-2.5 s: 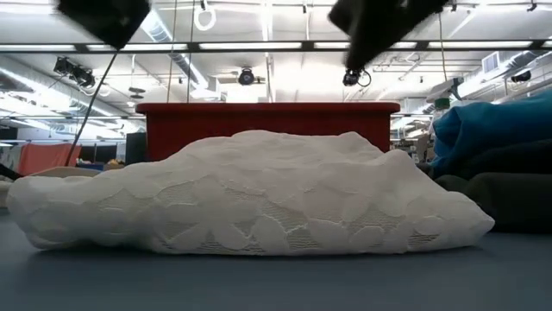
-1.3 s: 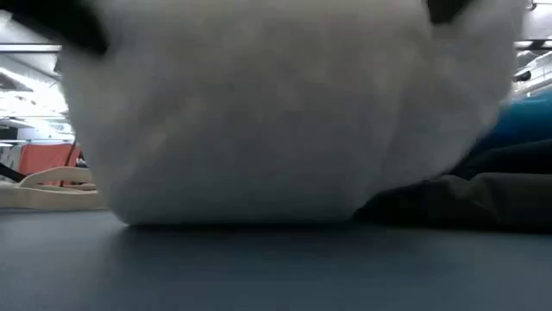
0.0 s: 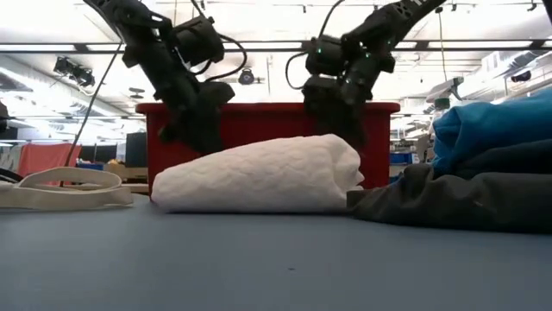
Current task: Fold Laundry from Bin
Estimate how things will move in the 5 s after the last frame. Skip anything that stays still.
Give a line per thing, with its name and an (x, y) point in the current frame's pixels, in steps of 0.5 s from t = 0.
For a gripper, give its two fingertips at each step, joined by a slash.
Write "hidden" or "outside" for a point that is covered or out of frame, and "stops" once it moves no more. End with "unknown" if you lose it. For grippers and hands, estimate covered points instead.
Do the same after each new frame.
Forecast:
white lace garment: (263, 178) (263, 179) (263, 180) (263, 181) (243, 181) (216, 180) hidden hidden hidden hidden hidden
robot's left gripper: (217, 161)/(223, 158) (258, 112)/(265, 101) (237, 196)/(247, 190) (258, 129)/(269, 117) (225, 89)/(232, 78) (195, 79)/(201, 67) (199, 61)/(204, 47) (210, 57)/(216, 43) (206, 58)/(212, 45) (218, 51)/(222, 38) (210, 59)/(219, 49)
robot's right gripper: (313, 149)/(323, 160) (287, 114)/(295, 129) (288, 181)/(296, 191) (299, 107)/(306, 118) (233, 189)/(239, 196) (244, 201)/(246, 205) (359, 43)/(365, 56) (413, 190)/(414, 190) outside (366, 47)/(370, 59) (262, 21)/(268, 33)

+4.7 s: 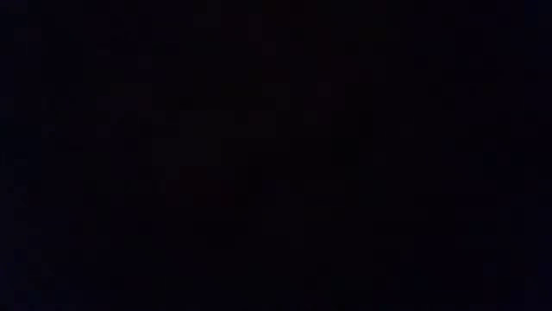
robot's left gripper: (221, 47)/(228, 34) (208, 75)/(217, 66) (223, 118)/(231, 110) (220, 121)/(229, 112) (219, 122)/(228, 112) (227, 109)/(236, 100) (225, 107)/(233, 99) (231, 99)/(239, 90) (240, 76)/(246, 66) (250, 4)/outside outside
robot's right gripper: (284, 6)/(290, 19) (276, 40)/(283, 52) (306, 124)/(316, 126) (331, 169)/(340, 167) (329, 161)/(338, 163) (337, 172)/(345, 175) (328, 176)/(329, 176) (292, 120)/(293, 121) (293, 45)/(293, 45) outside outside

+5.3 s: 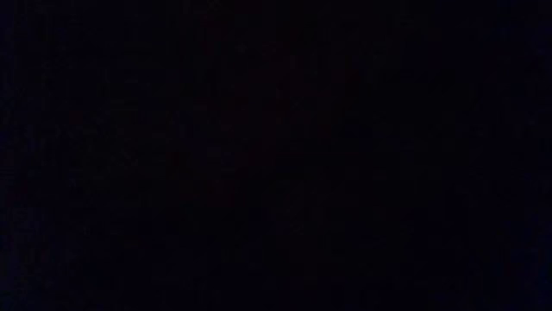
robot's left gripper: outside outside outside (239, 28)/(242, 12) (266, 92)/(276, 81) (293, 159)/(303, 152) (270, 184)/(281, 178) (257, 163)/(275, 152) (249, 188)/(275, 161) (180, 120)/(169, 67) (143, 174)/(112, 92)
robot's right gripper: outside outside (303, 37)/(305, 40) (321, 139)/(321, 140) (327, 145)/(335, 148) (342, 160)/(356, 169) (394, 198)/(407, 203) (384, 131)/(407, 145) (376, 111)/(409, 153) (399, 47)/(411, 123) (427, 73)/(450, 175)

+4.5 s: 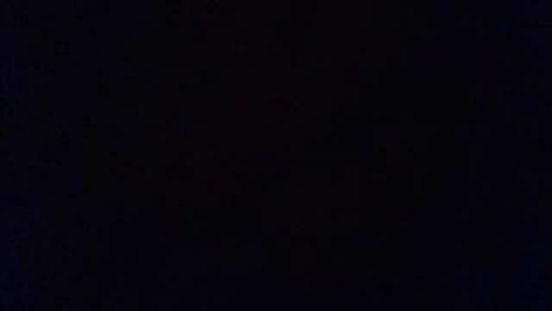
white lace garment: hidden hidden hidden hidden hidden hidden (361, 153) (363, 151) (356, 160) (345, 166) (336, 164)
folded yellow garment: hidden hidden hidden hidden hidden hidden (386, 196) (372, 195) (367, 193) (360, 192) (358, 194)
red plastic bin: hidden hidden hidden hidden hidden hidden (276, 152) (279, 140) stops
robot's left gripper: (180, 120)/(169, 67) (143, 174)/(112, 92) (160, 243)/(140, 180) (163, 259)/(125, 196) (120, 211)/(116, 206) (219, 110)/(218, 107) (292, 91)/(292, 89) (329, 126)/(331, 123) (316, 153)/(319, 151) (308, 160)/(311, 158) (279, 169)/(289, 165)
robot's right gripper: (399, 47)/(411, 123) (427, 73)/(450, 175) (431, 74)/(441, 146) (434, 147)/(453, 232) (378, 201)/(381, 214) (345, 86)/(349, 95) (377, 94)/(380, 99) (396, 136)/(399, 138) (392, 144)/(405, 148) (351, 133)/(359, 140) (347, 196)/(353, 197)

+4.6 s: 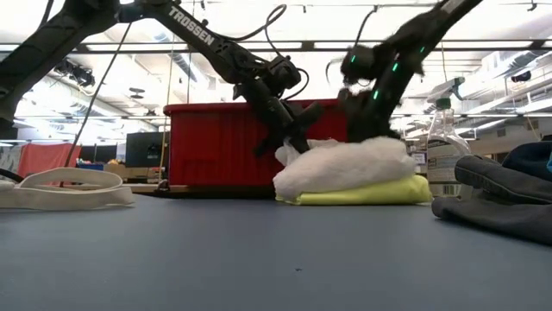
white lace garment: (342, 168) (334, 164) (326, 160) (285, 132) (267, 104) stops
folded yellow garment: (359, 192) (358, 195) (358, 198) (361, 243) (289, 251) stops
folded gray trousers: (500, 202) (501, 201) (502, 200) (526, 194) hidden hidden hidden hidden hidden hidden hidden
robot's left gripper: (307, 160)/(310, 159) (270, 162)/(280, 158) (250, 80)/(256, 74) (247, 76)/(253, 70) (244, 80)/(249, 76) (238, 112)/(244, 110) (239, 138)/(245, 134) (245, 118)/(251, 114) (254, 20)/(259, 3) (218, 14)/outside (40, 33)/outside
robot's right gripper: (348, 153)/(356, 157) (348, 191)/(353, 192) (342, 182)/(345, 183) (313, 164)/(316, 169) (279, 74)/(292, 95) (318, 84)/(333, 102) (329, 66)/(337, 81) (331, 74)/(339, 88) (323, 26)/(330, 53) outside/(363, 34) outside/(380, 62)

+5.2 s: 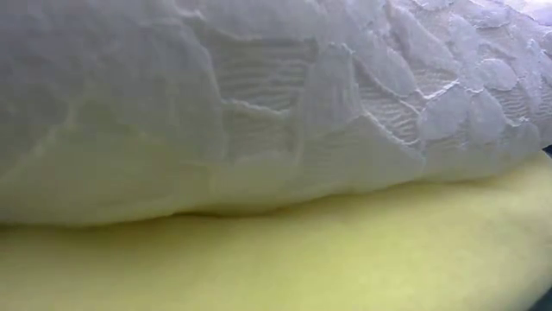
white lace garment: (267, 104) (267, 104) (267, 106) (273, 106) (282, 93) (286, 59) (291, 24) (265, 58) hidden hidden hidden
folded yellow garment: (289, 251) (289, 251) (292, 251) (290, 246) (307, 208) (329, 136) (301, 69) (273, 85) hidden hidden hidden
robot's left gripper: outside outside/(41, 99) (36, 293)/(144, 194) (159, 252)/(198, 213) (226, 204)/(234, 196) (272, 82)/(276, 74) (276, 23)/(279, 18) (254, 52)/(256, 49) (241, 138)/(244, 136) (232, 157)/(243, 151) (270, 92)/(275, 82)
robot's right gripper: (347, 3)/(363, 80) (348, 32)/(365, 118) (362, 150)/(381, 214) (296, 148)/(314, 224) (302, 153)/(308, 177) (309, 32)/(310, 55) (306, 13)/(306, 28) (285, 44)/(286, 53) (279, 138)/(283, 144) (294, 150)/(316, 164) (305, 106)/(323, 116)

